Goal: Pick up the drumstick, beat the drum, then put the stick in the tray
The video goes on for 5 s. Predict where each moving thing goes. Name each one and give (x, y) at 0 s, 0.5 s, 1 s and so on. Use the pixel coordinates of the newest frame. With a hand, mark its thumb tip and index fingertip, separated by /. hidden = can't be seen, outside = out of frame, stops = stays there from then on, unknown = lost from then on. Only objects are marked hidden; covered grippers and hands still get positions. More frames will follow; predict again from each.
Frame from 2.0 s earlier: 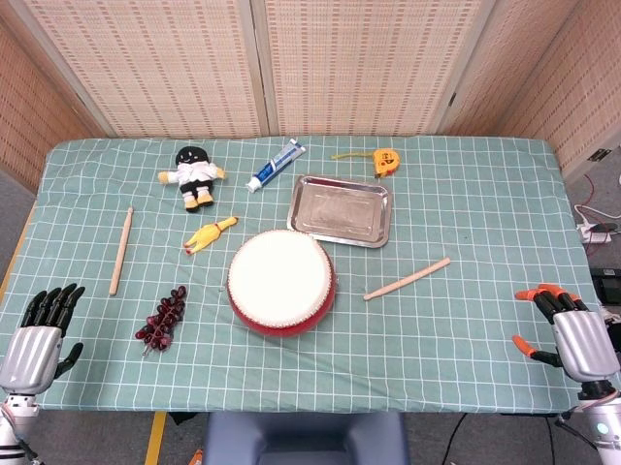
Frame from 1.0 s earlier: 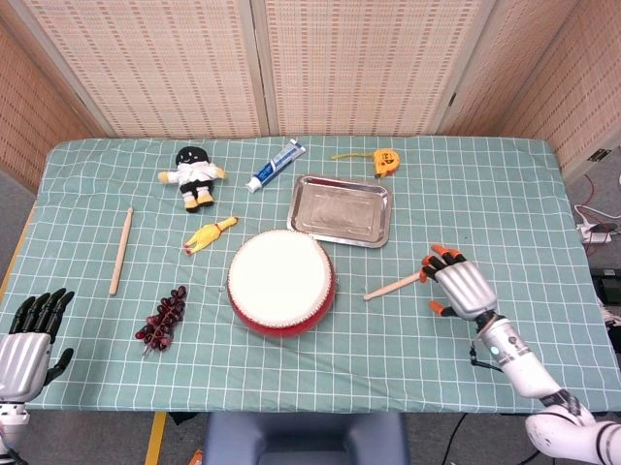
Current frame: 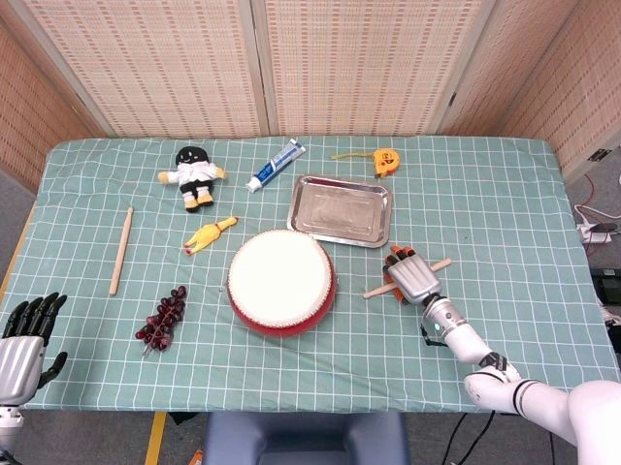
wooden drumstick: (408, 279) (401, 269) (398, 250) (406, 251) (411, 255) (414, 263) (412, 269) (405, 269) (396, 272) (395, 274) (379, 271)
left robot hand: (64, 354)/(65, 296) (64, 354)/(65, 296) (66, 354)/(68, 297) (65, 356)/(68, 299) (66, 358)/(69, 301) (67, 358)/(70, 302) (66, 360)/(69, 303) (67, 360)/(70, 304) (65, 360)/(70, 304) (65, 358)/(72, 305) (69, 357)/(76, 304)
right robot hand: (395, 290)/(386, 280) (384, 278)/(380, 266) (397, 257)/(395, 245) (413, 250)/(399, 244) (408, 259)/(393, 256) (396, 275)/(386, 268) (382, 290)/(393, 284) (370, 296)/(400, 293) (379, 289)/(399, 290) (379, 289)/(399, 292) (370, 283)/(390, 284)

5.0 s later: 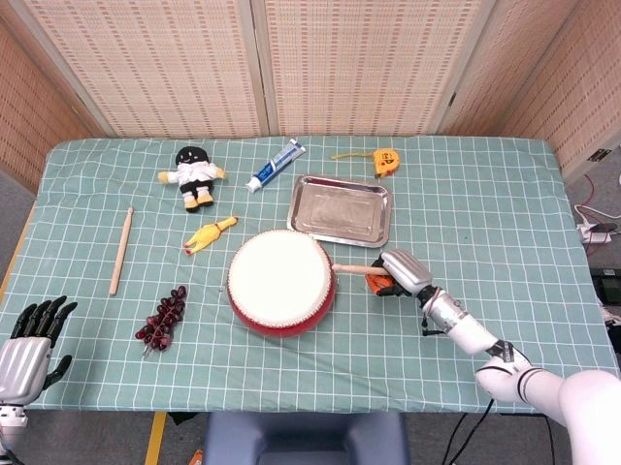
wooden drumstick: (379, 271) (360, 251) (353, 249) (344, 244) (346, 250) (338, 245) (343, 245) (346, 250) stops
right robot hand: (370, 283)/(390, 284) (359, 261)/(371, 263) (356, 257)/(367, 262) (344, 254)/(356, 257) (347, 257)/(359, 260) (338, 254)/(351, 258) (343, 254)/(354, 258) (347, 256)/(359, 260) stops

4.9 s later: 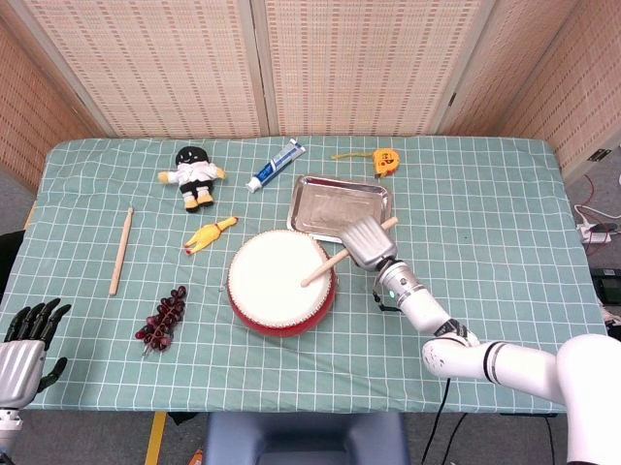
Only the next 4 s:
wooden drumstick: (348, 251) (342, 241) (341, 237) (366, 219) (359, 216) (346, 217) (344, 225) stops
left robot hand: (64, 359)/(70, 306) (64, 359)/(70, 306) (64, 359)/(69, 306) (61, 362)/(66, 308) (56, 364)/(60, 311) (52, 366)/(56, 313) (52, 365)/(56, 312) (57, 357)/(61, 304) (65, 347)/(69, 294)
right robot hand: (350, 256)/(361, 259) (341, 250)/(353, 251) (340, 245)/(352, 248) (364, 229)/(376, 230) (357, 226)/(368, 226) (345, 229)/(353, 221) (342, 229)/(340, 200) (362, 237)/(353, 198) (437, 274)/(433, 221)

